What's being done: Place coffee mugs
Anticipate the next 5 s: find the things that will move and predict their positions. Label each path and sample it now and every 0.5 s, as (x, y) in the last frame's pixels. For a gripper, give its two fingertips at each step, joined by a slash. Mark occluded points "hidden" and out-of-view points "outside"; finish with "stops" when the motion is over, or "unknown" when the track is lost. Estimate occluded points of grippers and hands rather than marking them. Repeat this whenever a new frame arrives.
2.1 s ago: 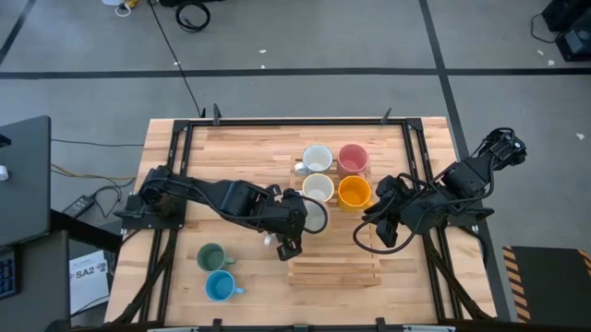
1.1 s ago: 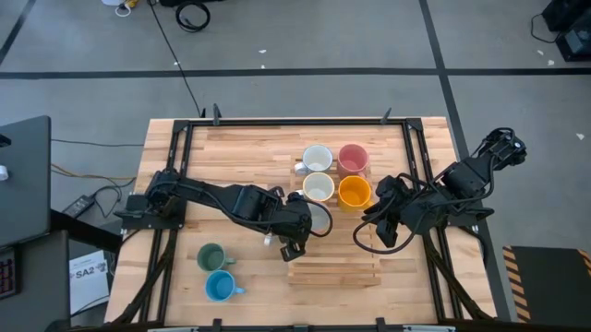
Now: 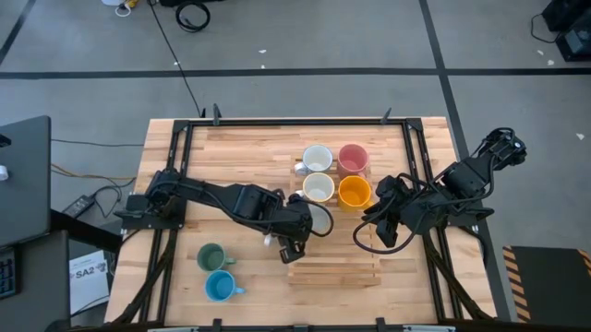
green mug: (213, 257) (213, 257) (213, 257) (213, 257) (213, 257) (213, 257) (213, 257) (214, 257) (217, 256) (230, 251) (247, 238)
robot's left gripper: (294, 226)/(297, 233) (292, 230)/(296, 240) (268, 240)/(268, 251) (245, 258)/(245, 270) (207, 232)/(210, 242) (207, 238)/(210, 247) (207, 239)/(210, 248) (208, 241)/(210, 245) (210, 242)/(210, 243) (220, 237)/(220, 238) (239, 220)/(239, 221)
robot's right gripper: (363, 219)/(364, 214) (363, 219)/(364, 214) (365, 224)/(367, 219) (370, 231)/(371, 225) (370, 232)/(371, 227) (370, 232)/(371, 227) (370, 231)/(371, 225) (369, 231)/(371, 225) (367, 233)/(368, 228) (359, 242)/(358, 235) (343, 230)/(342, 223)

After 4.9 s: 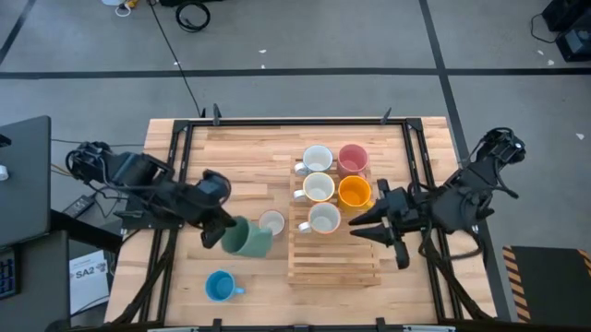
green mug: (247, 238) (248, 237) (250, 236) (252, 235) (253, 235) (254, 234) (254, 234) (255, 233) (255, 232) (262, 225) (285, 212)
robot's right gripper: (349, 233)/(348, 226) (308, 229)/(307, 221) (279, 229)/(279, 222) (272, 231)/(272, 223) (271, 234)/(270, 227) (271, 232)/(270, 228) (271, 232)/(270, 228) (271, 233)/(271, 229) (271, 230)/(270, 226) (276, 222)/(276, 218) (303, 212)/(303, 208)

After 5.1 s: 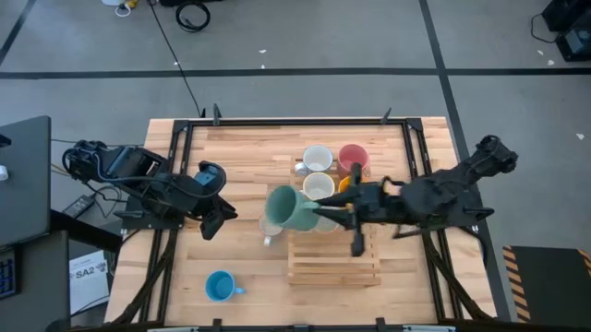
green mug: (292, 209) (334, 212) (353, 235) (353, 256) (356, 247) (358, 243) stops
robot's right gripper: (313, 210)/(313, 206) (361, 216)/(361, 212) (381, 244)/(382, 239) (373, 277)/(375, 273) (377, 262)/(378, 258) (386, 252)/(387, 249) (382, 255)/(383, 252) (378, 255)/(378, 251) (374, 251)/(375, 248) (375, 255)/(376, 251) (374, 262)/(375, 258)

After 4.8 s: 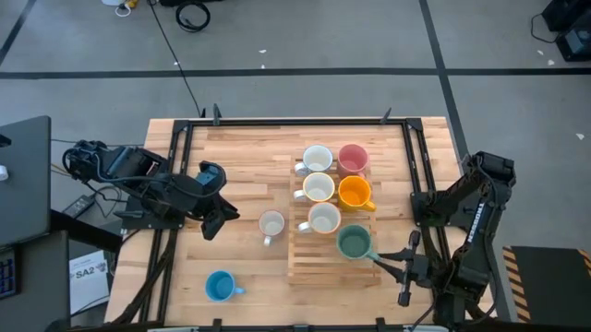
green mug: (356, 243) (357, 240) (356, 233) (357, 229) (358, 227) (359, 227) (361, 223) stops
robot's right gripper: (374, 259)/(375, 255) (372, 260)/(373, 256) (369, 253)/(370, 249) (372, 247)/(373, 243) (372, 247)/(373, 243) (372, 247)/(373, 243) (374, 243)/(375, 239) (375, 246)/(376, 242) (374, 248)/(376, 241) (377, 253)/(379, 243) (385, 248)/(386, 237)

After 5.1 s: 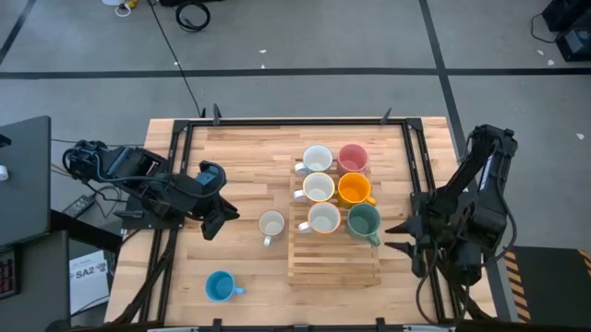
robot's left gripper: (238, 211)/(240, 216) (238, 211)/(240, 216) (238, 211)/(240, 216) (238, 211)/(240, 216) (238, 216)/(240, 221) (244, 215)/(246, 221) (244, 229)/(245, 236) (230, 239)/(232, 246) (226, 245)/(228, 251) (241, 247)/(242, 253) (246, 237)/(252, 249)
robot's right gripper: (384, 243)/(385, 233) (380, 219)/(383, 210) (373, 209)/(377, 199) (368, 208)/(371, 199) (370, 212)/(373, 202) (366, 216)/(363, 203) (363, 216)/(360, 203) stops

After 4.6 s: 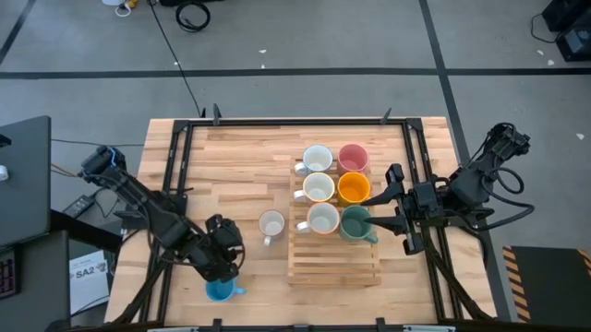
robot's left gripper: (241, 246)/(243, 252) (248, 238)/(254, 250) (257, 242)/(266, 251) (261, 239)/(270, 248) (263, 235)/(272, 243) (263, 234)/(272, 242) (259, 231)/(268, 240) (259, 231)/(268, 239) (258, 234)/(267, 242) stops

